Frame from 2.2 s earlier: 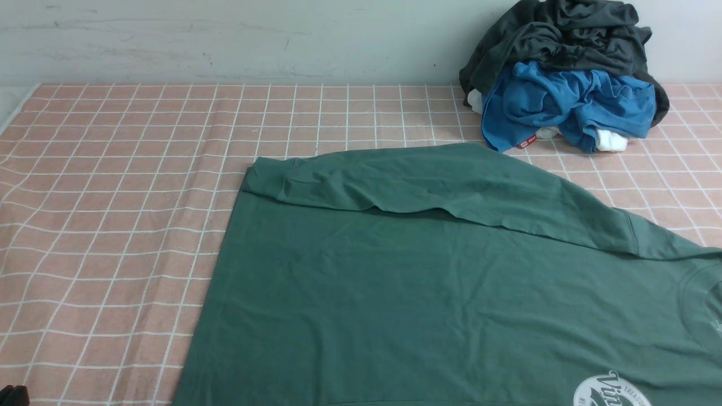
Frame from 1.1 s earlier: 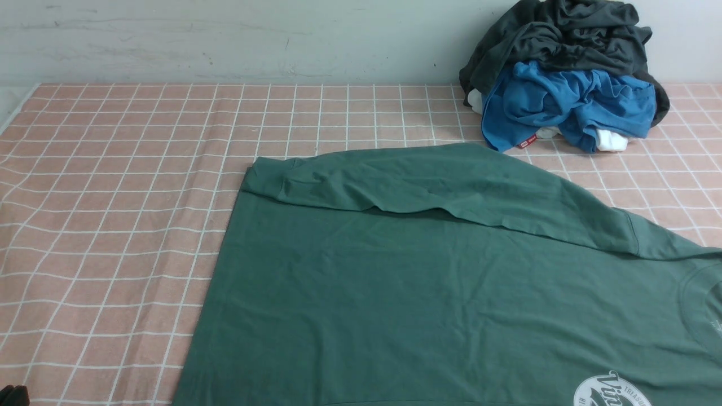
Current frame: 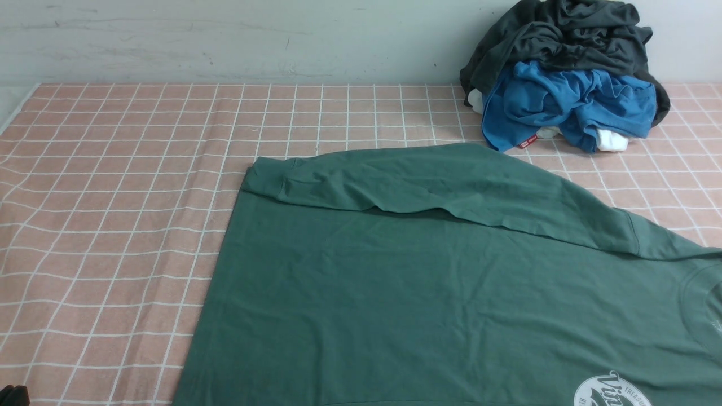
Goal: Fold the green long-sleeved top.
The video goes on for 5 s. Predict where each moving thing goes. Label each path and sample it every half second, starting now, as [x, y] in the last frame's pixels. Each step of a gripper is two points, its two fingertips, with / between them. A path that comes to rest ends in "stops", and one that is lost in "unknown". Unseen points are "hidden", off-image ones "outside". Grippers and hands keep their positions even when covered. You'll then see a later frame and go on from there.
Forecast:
robot's left gripper: [23, 400]/[23, 400] [30, 400]/[30, 400] [83, 388]/[83, 388] [94, 342]/[94, 342] [143, 405]/outside outside [242, 404]/outside [280, 221]/[281, 223] [246, 190]/[266, 205] [231, 173]/[260, 181] [242, 178]/[269, 184]
robot's right gripper: outside outside outside outside [671, 336]/[671, 336] [631, 391]/[631, 391] [637, 366]/[637, 366] [665, 353]/[665, 353] [656, 322]/[656, 322] [604, 269]/[604, 269] [591, 290]/[591, 290]

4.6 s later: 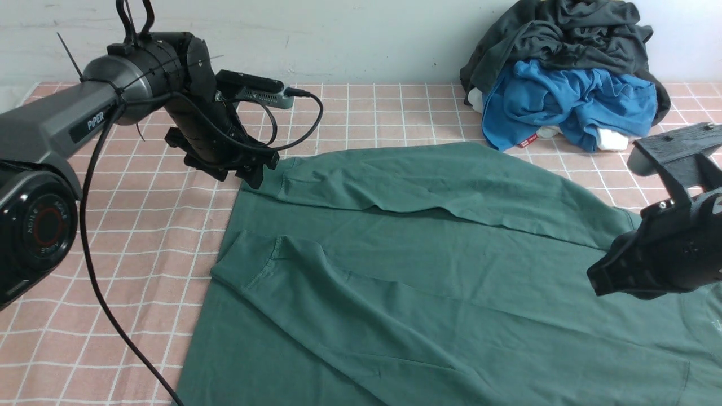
green long-sleeved top: [449, 291] [449, 291] [449, 291] [449, 290] [448, 294] [448, 298] [447, 302] [447, 302] [447, 302] [444, 303] [431, 309]
robot's left gripper: [231, 174]/[259, 182] [245, 179]/[269, 185] [258, 181]/[265, 182] [251, 161]/[257, 162] [211, 203]/[219, 204] [183, 345]/[191, 346] [177, 390]/outside outside outside outside outside
robot's right gripper: [598, 277]/[598, 277] [591, 290]/[591, 290] [591, 289]/[591, 289] [591, 289]/[591, 289] [592, 295]/[592, 295] [564, 323]/[564, 323] outside outside outside outside outside

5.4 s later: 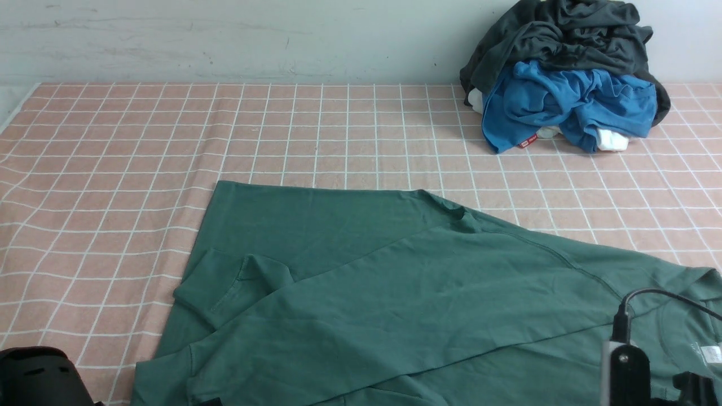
green long-sleeved top: [420, 314] [420, 314] [420, 314] [415, 309] [402, 287] [428, 258] [426, 248] [426, 250] [426, 251] [424, 246] [423, 246]
robot's left gripper: outside outside outside outside [155, 266]/[156, 267] [209, 167]/[210, 168] [211, 179]/[216, 183] [183, 149]/[211, 164] [236, 184]/[237, 185] [245, 190]/[245, 190] [234, 300]/[234, 300]
robot's right gripper: outside outside outside outside [613, 255]/[614, 252] [552, 191]/[553, 189] [544, 205]/[548, 202] [521, 178]/[545, 166] [433, 210]/[435, 209] [565, 142]/[565, 142] [683, 162]/[683, 162]

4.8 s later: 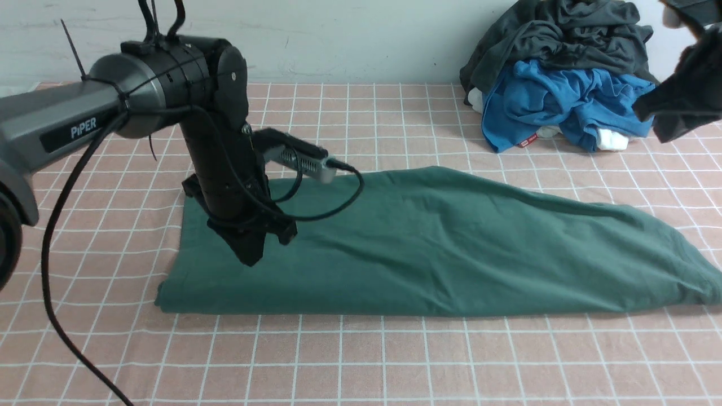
green long-sleeved top: [424, 246] [422, 247] [422, 247] [426, 245] [448, 234] [450, 231] [389, 251] stops
robot's left gripper: [251, 256]/[251, 256] [218, 316]/[218, 316] [219, 315]/[219, 315] [219, 314]/[219, 314] [205, 256]/[205, 256] [139, 166]/[139, 166] [55, 249]/[55, 249] outside outside stops
robot's right gripper: [660, 134]/[660, 134] [705, 252]/[705, 252] [684, 292]/outside [687, 290]/outside outside [586, 65]/[592, 63] [302, 215]/[307, 212] [299, 201]/[329, 181] [482, 212]/[496, 198] outside outside

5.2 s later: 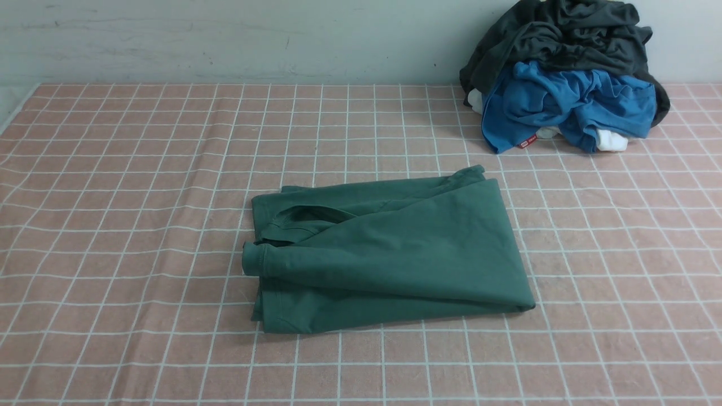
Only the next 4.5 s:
robot's left gripper: outside outside outside outside outside outside [8, 401]/[8, 401] stops

